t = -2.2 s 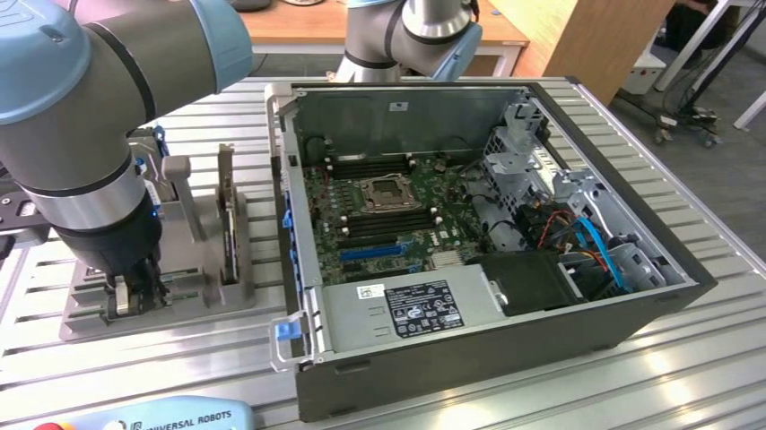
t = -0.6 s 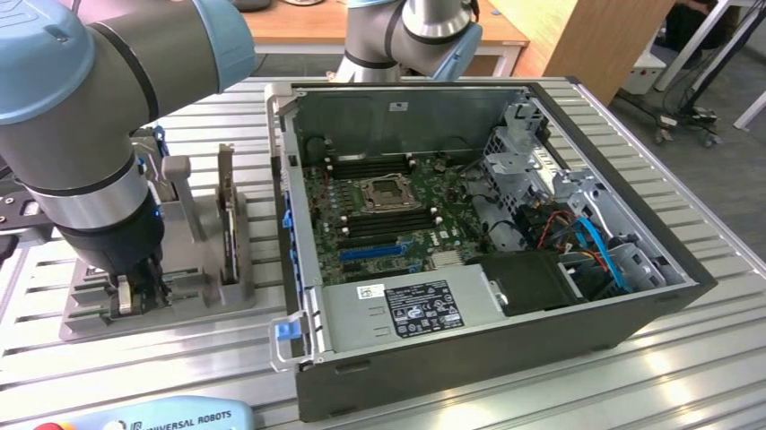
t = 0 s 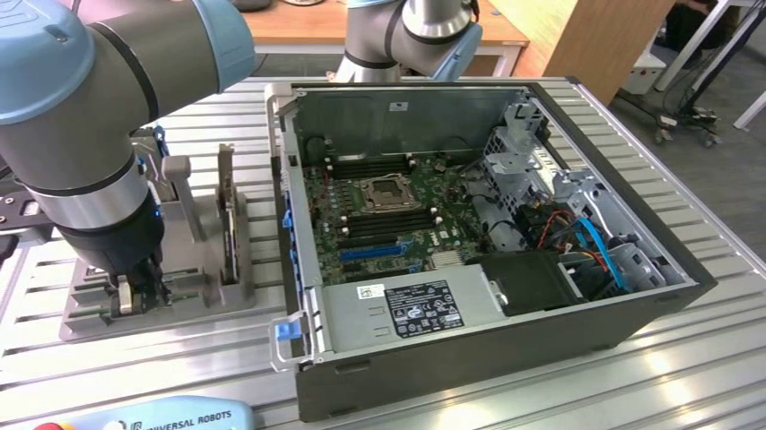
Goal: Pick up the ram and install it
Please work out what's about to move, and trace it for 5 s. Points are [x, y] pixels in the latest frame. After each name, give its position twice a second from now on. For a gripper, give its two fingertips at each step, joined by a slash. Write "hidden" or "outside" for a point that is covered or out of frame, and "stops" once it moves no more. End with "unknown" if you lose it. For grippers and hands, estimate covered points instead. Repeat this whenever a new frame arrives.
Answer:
green RAM stick: [134, 308] [134, 308] [134, 308] [134, 307] [133, 305] [131, 303] [129, 298] [127, 294] [122, 287] [116, 279] [110, 271]
gripper: [158, 298]/[157, 305] [157, 301]/[157, 302] [157, 301]/[157, 302] [157, 300]/[157, 301] [156, 298]/[156, 299] [154, 295]/[154, 296] [152, 291]/[152, 293] [149, 286]/[148, 287] [144, 278]/[144, 279] [139, 270]/[139, 271] [135, 261]/[135, 262]

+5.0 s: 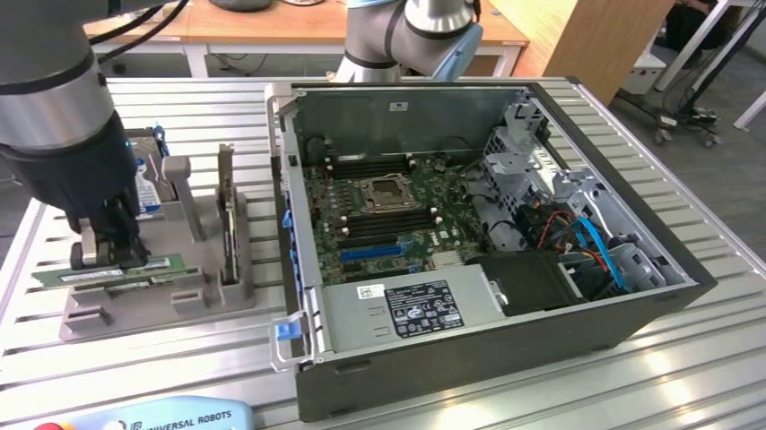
green RAM stick: [110, 271] [104, 261] [98, 252] [92, 242] [84, 232] [78, 225] [74, 217] [71, 211] [68, 205] [64, 198] [60, 189]
gripper: [135, 261]/[135, 262] [129, 251]/[129, 253] [124, 242]/[123, 243] [118, 232]/[118, 233] [113, 222]/[112, 223] [108, 214]/[108, 215] [104, 207]/[104, 208] [100, 200]/[100, 202] [97, 195]/[97, 196] [92, 186]/[92, 187] [88, 178]/[87, 179]

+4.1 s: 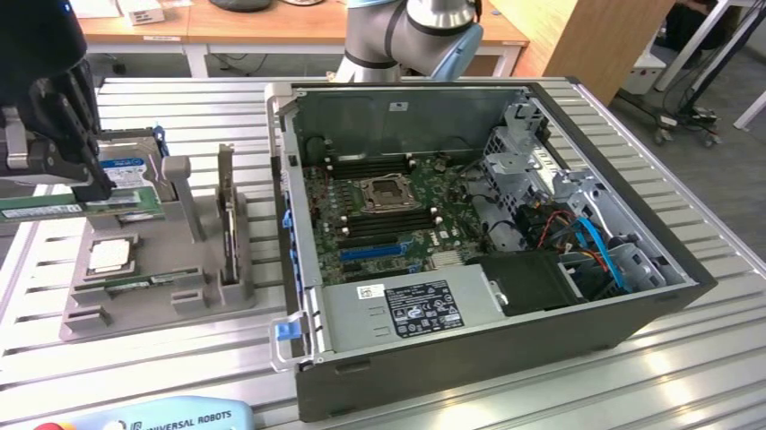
green RAM stick: [67, 204] [63, 196] [59, 187] [55, 179] [52, 170] [50, 162] [49, 159] [49, 158] [59, 157] [72, 157] [85, 157]
gripper: [96, 193]/[96, 194] [91, 184]/[91, 186] [86, 176]/[86, 177] [81, 166]/[81, 167] [76, 156]/[75, 158] [71, 149]/[71, 150] [70, 146]/[70, 147] [70, 146]/[70, 147] [80, 145]/[80, 147] [95, 145]/[95, 146] [112, 144]/[112, 145]

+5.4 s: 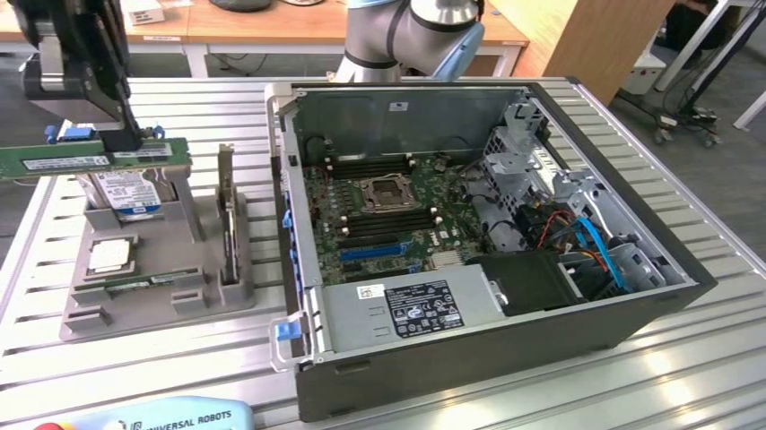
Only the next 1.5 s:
green RAM stick: [96, 156] [115, 155] [135, 154] [151, 153]
gripper: [127, 143]/[127, 145] [148, 142]/[148, 143] [171, 141]/[171, 142] [193, 140]/[193, 141]

